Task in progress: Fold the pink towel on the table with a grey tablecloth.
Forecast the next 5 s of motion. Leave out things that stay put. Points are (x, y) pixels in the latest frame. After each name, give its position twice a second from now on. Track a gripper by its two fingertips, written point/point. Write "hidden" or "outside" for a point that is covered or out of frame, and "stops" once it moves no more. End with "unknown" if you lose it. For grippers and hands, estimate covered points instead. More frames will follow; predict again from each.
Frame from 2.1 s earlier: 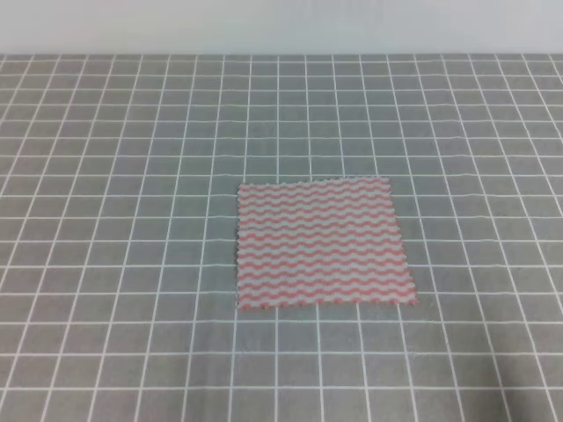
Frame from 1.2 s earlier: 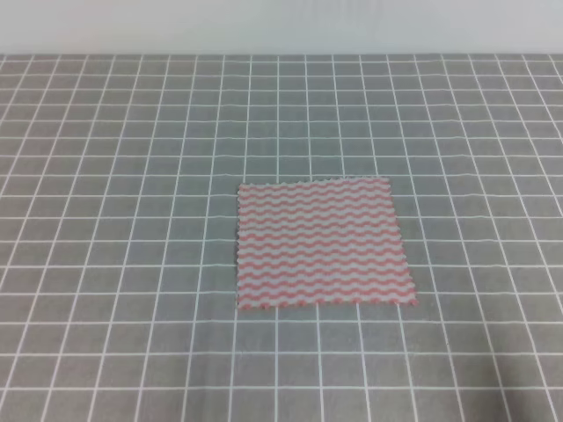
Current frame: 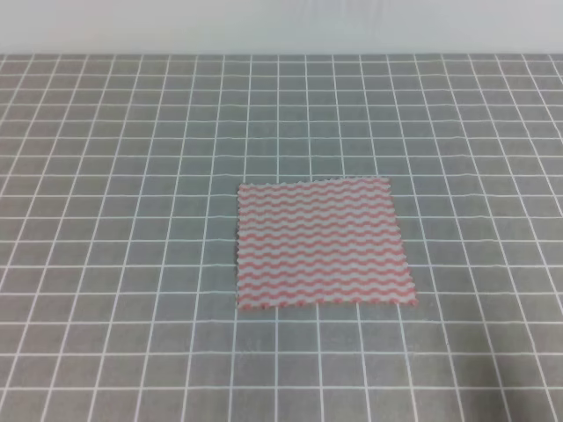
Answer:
left gripper: outside outside outside (76, 246)/(75, 236) (176, 253)/(177, 241) (182, 250)/(183, 238) (183, 252)/(184, 239) (186, 256)/(187, 243) (185, 258)/(187, 245) (185, 268)/(188, 256) (206, 266)/(208, 255)
right gripper: outside outside outside outside (444, 285)/(435, 269) (412, 288)/(407, 270) (401, 301)/(399, 287) (403, 301)/(401, 291) (406, 298)/(403, 290) (402, 285)/(399, 278) (389, 272)/(386, 264)

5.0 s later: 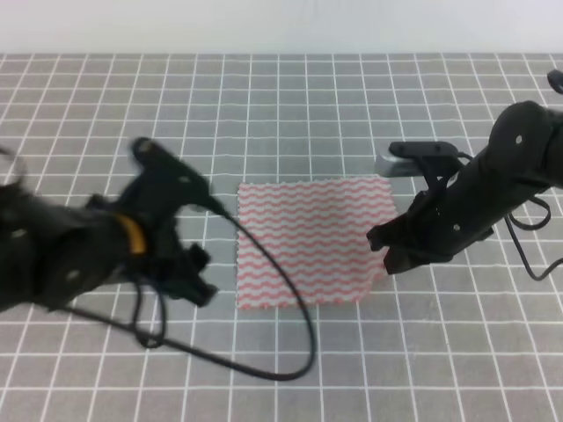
pink zigzag towel: (317, 242) (316, 242) (316, 242) (314, 239) (311, 236) stops
left gripper: (204, 266)/(207, 255) (234, 275)/(229, 260) (241, 280)/(236, 264) (252, 297)/(242, 272) (261, 324)/(245, 284) (267, 329)/(251, 287) (273, 331)/(257, 290) (276, 325)/(261, 290) (279, 313)/(263, 281) (283, 314)/(265, 279) (287, 315)/(269, 281)
right gripper: (389, 272)/(386, 264) (390, 270)/(387, 262) (398, 266)/(394, 258) (398, 253)/(394, 245) (394, 241)/(390, 233) (393, 237)/(390, 230) (393, 234)/(389, 226) (392, 230)/(389, 222) stops

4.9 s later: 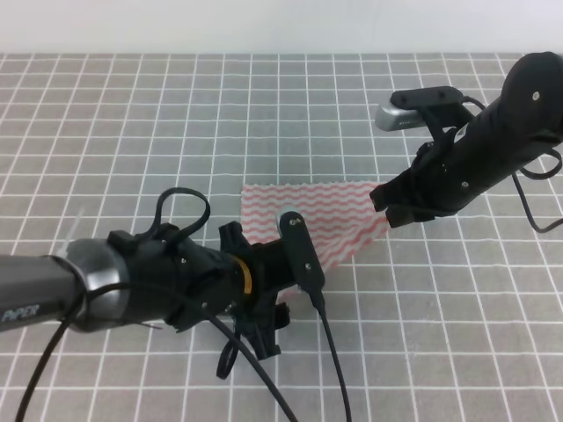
pink zigzag towel: (309, 233) (310, 233) (315, 229) (318, 226) (318, 228) (318, 225) (318, 223) (320, 220) (320, 218) (320, 216) (319, 213)
left gripper: (288, 316)/(268, 280) (280, 304)/(273, 291) (288, 273)/(283, 264) (278, 261)/(274, 252) (280, 261)/(277, 253) (276, 245)/(273, 237) (276, 238)/(273, 230) (276, 220)/(272, 212) (274, 217)/(270, 209) (274, 215)/(270, 207) (267, 198)/(265, 190)
right gripper: (391, 226)/(387, 218) (391, 228)/(388, 220) (394, 235)/(391, 227) (404, 244)/(399, 236) (403, 250)/(399, 242) (400, 255)/(396, 247) (397, 248)/(394, 240) (395, 236)/(391, 228) (392, 233)/(389, 225) (389, 232)/(385, 224) (389, 223)/(385, 215)

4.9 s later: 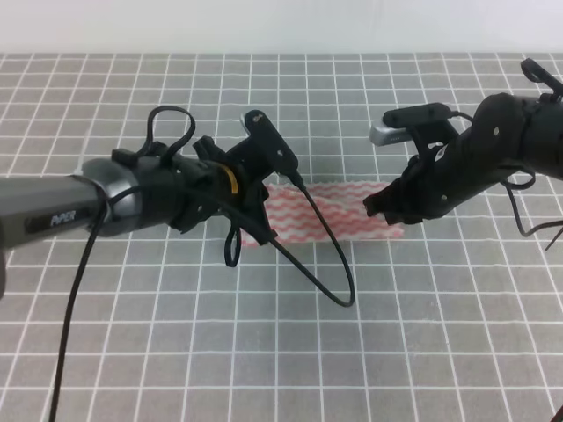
left gripper: (267, 197)/(265, 189) (267, 200)/(265, 192) (268, 203)/(265, 195) (269, 204)/(266, 196) (270, 206)/(266, 197) (268, 204)/(264, 194) (263, 198)/(259, 186) (257, 192)/(254, 178) (247, 185)/(250, 177) (257, 198)/(260, 190) (266, 211)/(270, 203)
right gripper: (389, 223)/(385, 215) (388, 221)/(384, 213) (387, 219)/(383, 211) (386, 217)/(383, 209) (386, 215)/(382, 208) (386, 211)/(382, 203) (388, 202)/(383, 193) (389, 196)/(384, 186) (391, 202)/(387, 189) (389, 206)/(386, 193) (388, 210)/(386, 196)

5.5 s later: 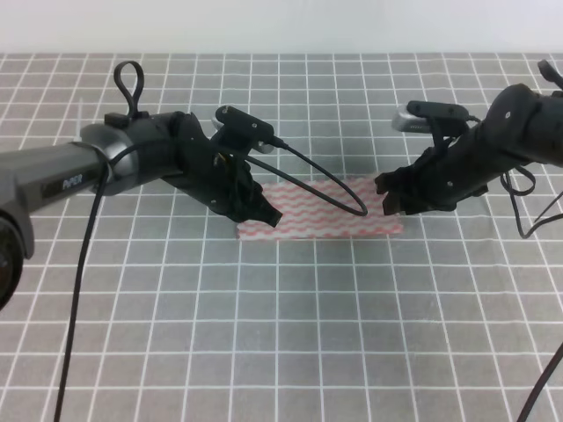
pink zigzag towel: (318, 210) (317, 210) (317, 209) (317, 210) (318, 210) (317, 210) (315, 209) (313, 208) (308, 208) (303, 208) (296, 208)
left gripper: (275, 224)/(281, 215) (275, 224)/(281, 215) (275, 224)/(281, 215) (275, 224)/(281, 215) (275, 224)/(281, 215) (275, 224)/(281, 216) (275, 225)/(281, 216) (275, 225)/(281, 216) (274, 216)/(279, 207) (272, 205)/(278, 196) (263, 181)/(268, 172)
right gripper: (386, 214)/(385, 200) (385, 210)/(384, 198) (384, 206)/(383, 196) (386, 201)/(383, 189) (384, 206)/(382, 193) (380, 214)/(379, 201) (376, 204)/(374, 194) (372, 195)/(370, 186) (363, 192)/(360, 184) (352, 191)/(350, 182) (340, 191)/(338, 182)

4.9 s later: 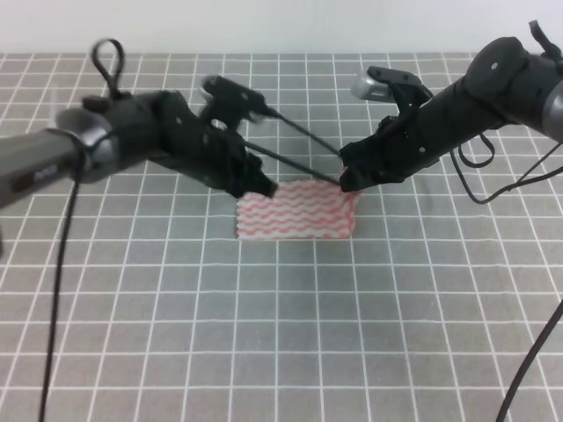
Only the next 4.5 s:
pink zigzag towel: (298, 208) (289, 209) (283, 209) (278, 208) (274, 208) stops
left gripper: (271, 195)/(276, 186) (230, 119)/(233, 107) (229, 119)/(232, 107) (226, 120)/(230, 108) stops
right gripper: (343, 190)/(340, 181) (313, 192)/(311, 183) (287, 193)/(284, 185) (262, 205)/(259, 196) (252, 201)/(250, 191) (247, 199)/(245, 190) (246, 210)/(243, 200) (240, 209)/(238, 197) (234, 208)/(233, 195) (230, 207)/(229, 193)

